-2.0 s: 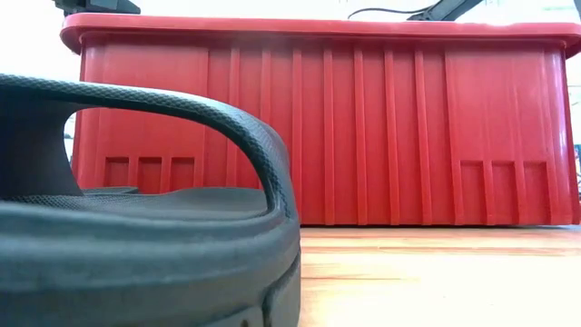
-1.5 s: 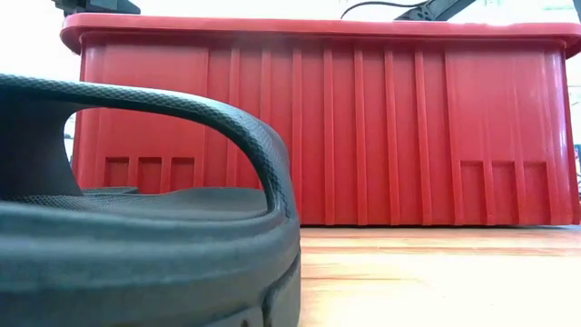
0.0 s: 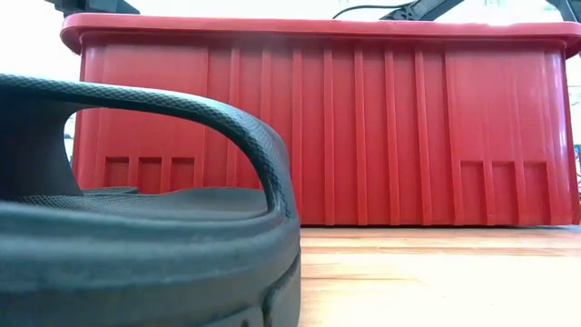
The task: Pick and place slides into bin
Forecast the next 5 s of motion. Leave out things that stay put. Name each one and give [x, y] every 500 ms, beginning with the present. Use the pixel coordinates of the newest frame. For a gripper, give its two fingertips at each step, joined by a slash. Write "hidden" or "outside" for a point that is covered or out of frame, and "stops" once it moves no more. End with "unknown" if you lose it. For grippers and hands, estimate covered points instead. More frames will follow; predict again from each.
robot's right gripper: [405, 133]/[400, 139] [404, 132]/[396, 146] [398, 125]/[390, 138] [358, 62]/[356, 70] outside [404, 4]/[404, 4] outside outside outside outside outside

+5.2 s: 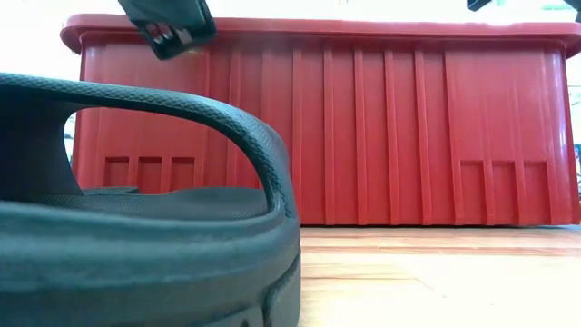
black slide sandal: [145, 209] [150, 208] [180, 133] [222, 15] [229, 4] hidden [270, 23] hidden hidden hidden hidden
robot's left gripper: outside [216, 98]/outside [207, 76]/[186, 17] outside outside outside outside [271, 55]/[271, 54] [283, 77]/[283, 77] [290, 92]/[290, 92] [298, 106]/[298, 106]

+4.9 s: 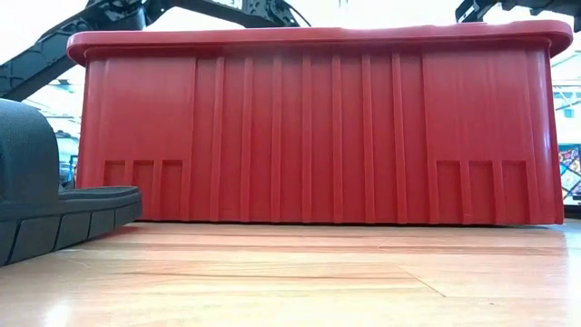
robot's left gripper: [297, 104]/[297, 104] [299, 118]/[298, 113] [307, 94]/[305, 78] [292, 98]/[291, 94] [268, 107]/[276, 100] [267, 108]/[267, 107] [251, 134]/[251, 134] [274, 136]/[274, 136] [280, 135]/[280, 135] [274, 90]/[274, 90] [249, 97]/[249, 97]

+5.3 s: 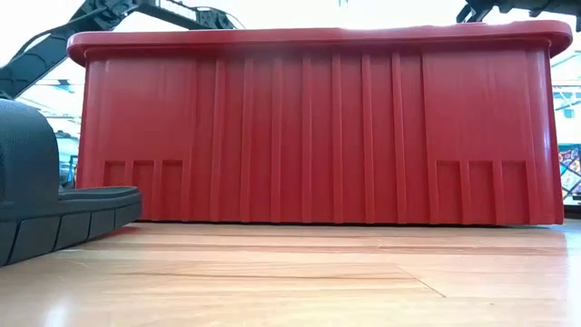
robot's left gripper: [245, 107]/[245, 107] [244, 116]/[244, 116] [237, 117]/[237, 117] [239, 117]/[239, 117] [240, 90]/[240, 90] [223, 83]/[223, 83] [210, 108]/[210, 108] [208, 115]/[209, 115] [209, 115]/[209, 115] [219, 88]/[219, 88] outside

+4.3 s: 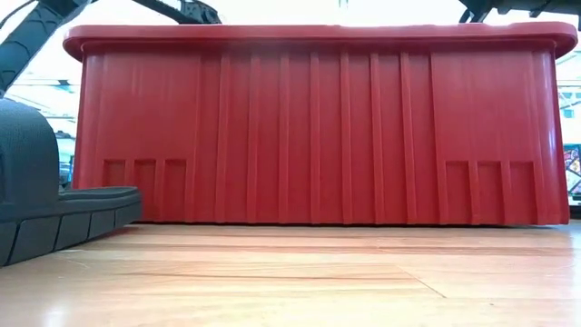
black slide sandal: [50, 191] [50, 191] [50, 191] [50, 191] [50, 191] [50, 191] [50, 191] [56, 43] hidden hidden [212, 12]
robot's left gripper: [211, 115]/[211, 115] outside outside outside outside [28, 94]/outside outside outside outside outside outside

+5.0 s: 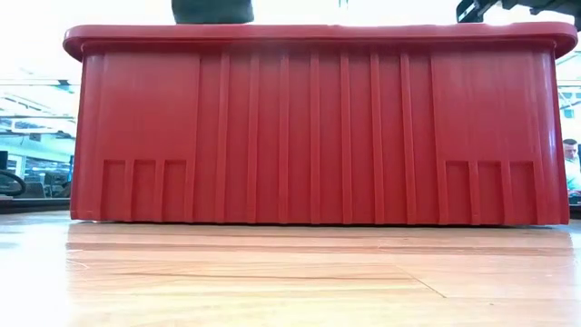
red plastic bin: [320, 124] [320, 124] [320, 124] [320, 124] [321, 124] [324, 125] [334, 126] [340, 126] [340, 126] [345, 127] [349, 128]
robot's left gripper: outside [218, 40]/[218, 40] [214, 72]/[214, 72] [220, 87]/[220, 87] [238, 103]/[238, 103] [250, 109]/[250, 109] [250, 117]/[249, 116] [245, 145]/[245, 143] [257, 135]/[256, 134] [263, 129]/[262, 118] [256, 121]/[255, 101]

